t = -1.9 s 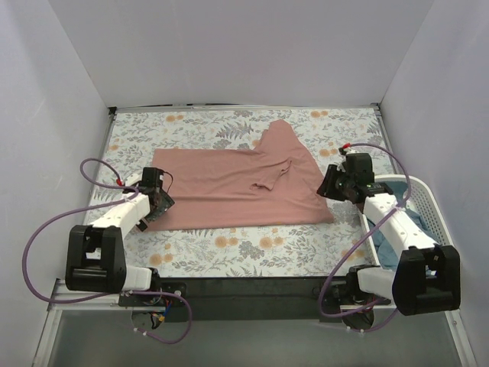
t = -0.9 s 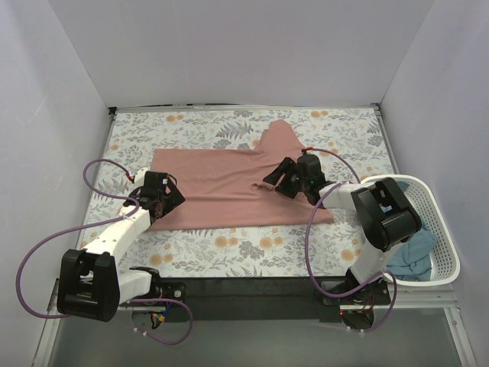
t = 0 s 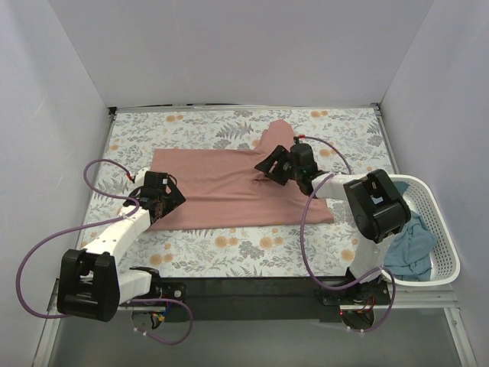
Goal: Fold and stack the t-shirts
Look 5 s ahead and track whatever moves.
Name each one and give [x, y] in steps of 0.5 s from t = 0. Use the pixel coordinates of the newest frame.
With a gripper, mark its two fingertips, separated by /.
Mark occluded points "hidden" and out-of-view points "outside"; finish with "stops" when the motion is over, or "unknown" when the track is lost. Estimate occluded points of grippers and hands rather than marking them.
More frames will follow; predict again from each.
robot's left gripper: [158, 215]/[179, 200] [158, 215]/[180, 200] [158, 215]/[180, 200] [158, 215]/[180, 199] [161, 210]/[182, 195] [157, 184]/[174, 167] [147, 156]/[161, 148] [149, 154]/[160, 149] [157, 151]/[158, 150] stops
robot's right gripper: [256, 167]/[266, 174] [256, 159]/[266, 164] [268, 157]/[278, 162] [256, 157]/[265, 162] [264, 154]/[273, 159] [287, 161]/[294, 164] [300, 153]/[309, 154] [303, 156]/[312, 156] [306, 151]/[316, 151] [304, 149]/[312, 149] [307, 153]/[307, 153]

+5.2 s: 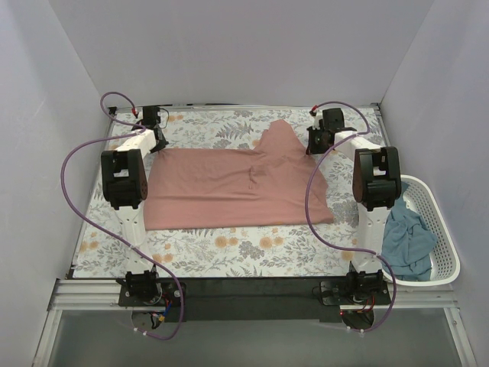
pink t-shirt: [240, 185] [240, 185] [240, 184] [237, 188] [238, 193] [238, 197] [238, 197] [238, 197] [238, 197] [236, 200] [235, 204]
robot's left gripper: [157, 150]/[158, 150] [154, 151]/[156, 150] [151, 156]/[152, 156] [144, 157]/[145, 157] [143, 175]/[144, 174] [139, 189]/[146, 182] [140, 187]/[156, 169] [158, 203]/[180, 191] stops
robot's right gripper: [308, 152]/[308, 152] [312, 150]/[312, 150] [313, 143]/[313, 143] [319, 153]/[319, 153] [321, 169]/[321, 169] [319, 175]/[323, 176] [305, 146]/[315, 146] [276, 154]/[286, 153] [280, 156]/[280, 156] [281, 184]/[281, 184] [282, 219]/[285, 218]

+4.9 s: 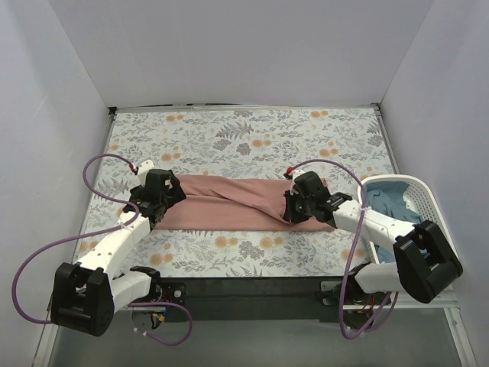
robot's left gripper: [155, 204]/[178, 192] [155, 204]/[177, 191] [150, 193]/[169, 177] [152, 209]/[173, 193] [153, 208]/[174, 193] [154, 209]/[174, 194] [158, 187]/[171, 173] [160, 198]/[164, 193] [148, 207]/[157, 194] [173, 193]/[192, 180] [156, 188]/[170, 174]
robot's right gripper: [284, 217]/[284, 217] [278, 221]/[288, 217] [236, 184]/[247, 177] [205, 191]/[213, 184] [199, 201]/[206, 195] [198, 209]/[206, 202] [202, 211]/[210, 202] [208, 213]/[216, 204] [254, 194]/[267, 187] [292, 194]/[305, 192] [310, 183]/[319, 185]

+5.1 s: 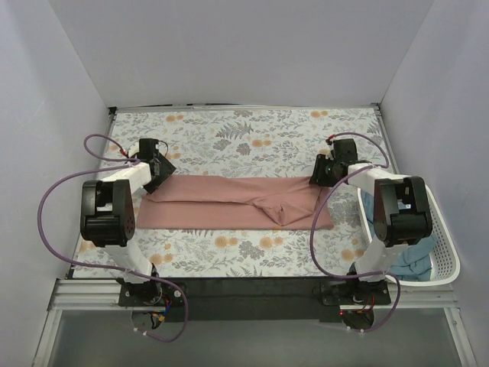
pink t-shirt: [235, 203] [233, 183] stops
robot's left gripper: [156, 187]/[169, 173] [154, 173]/[167, 158] [169, 167]/[190, 155] [185, 200]/[208, 193] [186, 203]/[209, 197] [181, 205]/[204, 199] [178, 203]/[202, 198] [178, 202]/[202, 197] [178, 202]/[202, 197] [178, 202]/[202, 197] [190, 202]/[213, 196]
robot's right gripper: [311, 182]/[320, 183] [311, 161]/[318, 162] [290, 159]/[296, 157] [279, 183]/[282, 181] [285, 183]/[285, 183] [301, 207]/[303, 206] [279, 187]/[286, 186] [271, 185]/[277, 184] [272, 186]/[272, 186] [263, 194]/[263, 194] [274, 199]/[281, 196]

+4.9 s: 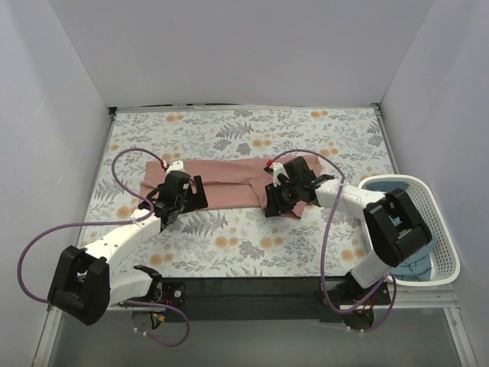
robot's left gripper: [182, 204]/[205, 199] [222, 188]/[245, 185] [243, 199]/[263, 197] [246, 203]/[263, 201] [251, 209]/[261, 207] [255, 210]/[256, 210] [254, 205]/[255, 204] [252, 208]/[262, 205] [257, 209]/[263, 207] [258, 209]/[261, 209] [261, 195]/[262, 195]
robot's right gripper: [265, 214]/[270, 212] [295, 203]/[304, 201] [298, 211]/[305, 211] [303, 215]/[303, 215] [303, 215]/[303, 215] [304, 215]/[304, 215] [305, 205]/[305, 205] [302, 207]/[302, 207] [303, 212]/[303, 212] [303, 214]/[303, 214] [304, 200]/[304, 200]

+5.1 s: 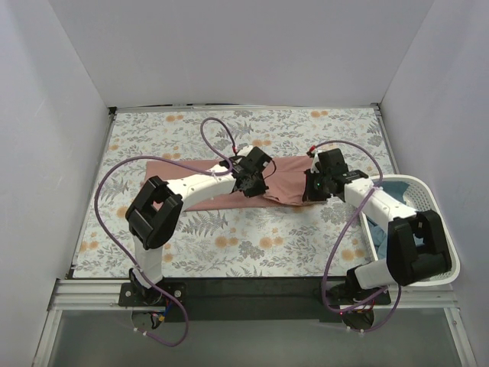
pink t-shirt: [233, 183] [233, 183] [233, 183] [233, 183] [226, 185] [227, 193] [228, 199] [234, 195] [248, 185] [252, 182] [256, 187]
robot's left gripper: [261, 193]/[262, 193] [255, 178]/[256, 177] [250, 178]/[263, 173] [218, 169]/[237, 162] [185, 187]/[203, 180] [213, 235]/[231, 227] [204, 197]/[223, 189] [184, 197]/[204, 191] [191, 200]/[211, 195] [183, 207]/[201, 200] [184, 215]/[203, 207]
robot's right gripper: [303, 199]/[303, 199] [300, 184]/[300, 184] [300, 174]/[302, 175] [299, 183]/[304, 183] [299, 191]/[303, 193] [297, 152]/[301, 154] [270, 163]/[274, 165] [279, 159]/[282, 160] [300, 144]/[304, 145] [239, 216]/[243, 214] [252, 241]/[255, 239]

